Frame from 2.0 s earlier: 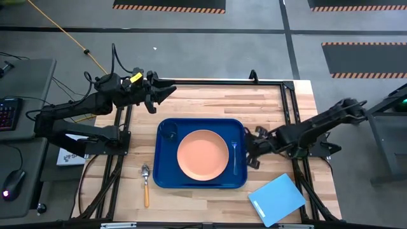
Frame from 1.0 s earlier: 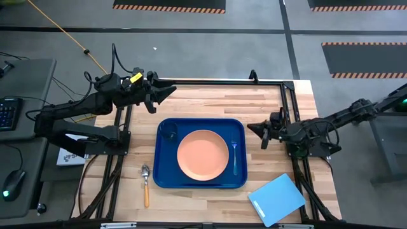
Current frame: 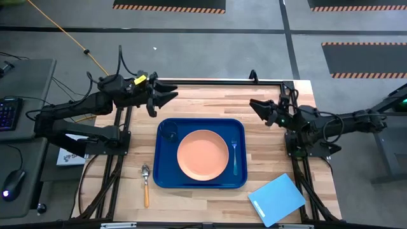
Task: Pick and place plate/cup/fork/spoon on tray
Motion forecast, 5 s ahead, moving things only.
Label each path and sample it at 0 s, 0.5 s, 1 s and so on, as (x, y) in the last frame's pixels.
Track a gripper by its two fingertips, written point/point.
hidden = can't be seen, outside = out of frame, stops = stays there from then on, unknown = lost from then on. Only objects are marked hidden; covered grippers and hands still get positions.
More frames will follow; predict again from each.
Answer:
spoon with orange handle: (146, 185) (146, 185) (146, 185) (146, 185) (146, 185) (146, 185) (146, 185) (142, 188) (160, 176) (192, 154) (215, 138)
robot's left gripper: (178, 87)/(178, 93) (179, 105)/(177, 112) (144, 151)/(146, 160) (142, 156)/(144, 166) (142, 159)/(144, 169) (145, 164)/(144, 174) (145, 165)/(144, 174) (144, 168)/(144, 169) (134, 174)/(134, 174) (180, 142)/(180, 142) (206, 120)/(206, 120)
robot's right gripper: (250, 103)/(250, 100) (249, 102)/(249, 99) (246, 107)/(247, 104) (246, 108)/(247, 105) (245, 108)/(247, 105) (245, 109)/(247, 105) (245, 109)/(247, 105) (245, 109)/(247, 106) (245, 108)/(247, 106) (234, 120)/(234, 117) (226, 140)/(229, 133)

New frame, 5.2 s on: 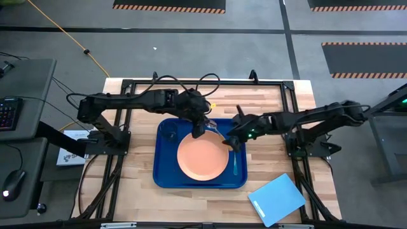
spoon with orange handle: (220, 135) (219, 134) (220, 135) (225, 142) (230, 148) (233, 153) (236, 152) (237, 149) (232, 148) stops
robot's left gripper: (208, 121)/(208, 121) (208, 122)/(208, 122) (207, 122)/(207, 123) (199, 104)/(201, 111) (190, 97)/(192, 103) (182, 95)/(184, 100) stops
robot's right gripper: (223, 142)/(227, 135) (217, 142)/(219, 139) (220, 142)/(220, 142) (240, 142)/(240, 141) (234, 147)/(234, 147) (228, 157)/(229, 157) (230, 158)/(230, 158) (234, 155)/(234, 155) (228, 153)/(229, 153) (226, 152)/(226, 152) (230, 153)/(230, 153)

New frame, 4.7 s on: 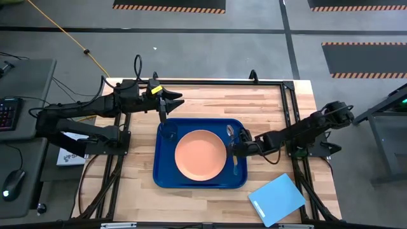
spoon with orange handle: (233, 145) (230, 149) (228, 149) (229, 149) (230, 150) (230, 152) (231, 155) (231, 156) (229, 157) (226, 159) (225, 160)
robot's right gripper: (229, 150)/(230, 150) (227, 154)/(228, 154) (224, 154)/(225, 154) (225, 156)/(225, 156) (226, 156)/(226, 156) (226, 156)/(227, 156) (228, 158)/(230, 159) (226, 163)/(230, 164) (228, 162)/(233, 162) (227, 156)/(232, 156) (230, 147)/(230, 147)

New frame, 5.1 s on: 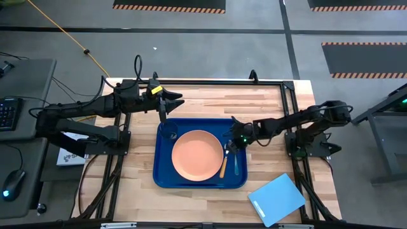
robot's left gripper: (182, 96)/(184, 101) (182, 95)/(184, 100) (182, 95)/(184, 100) (182, 95)/(184, 100) (182, 95)/(184, 100) (182, 96)/(184, 101) (173, 102)/(174, 105) (167, 113)/(167, 114) (163, 119)/(163, 119) stops
robot's right gripper: (230, 147)/(230, 147) (230, 145)/(230, 145) (229, 144)/(229, 144) (227, 138)/(227, 138) (225, 136)/(225, 136) (234, 116)/(234, 116) (235, 110)/(235, 110) (235, 110)/(235, 110) (235, 108)/(235, 108) (236, 108)/(236, 108) (247, 106)/(247, 106)

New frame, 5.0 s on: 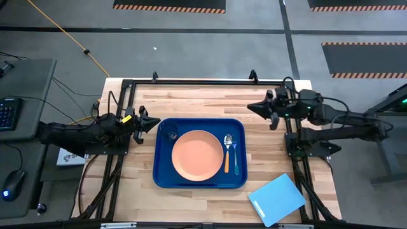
robot's right gripper: (247, 106)/(247, 106) (269, 109)/(269, 109) (271, 122)/(271, 122) (263, 121)/(263, 121) (255, 129)/(255, 129) stops

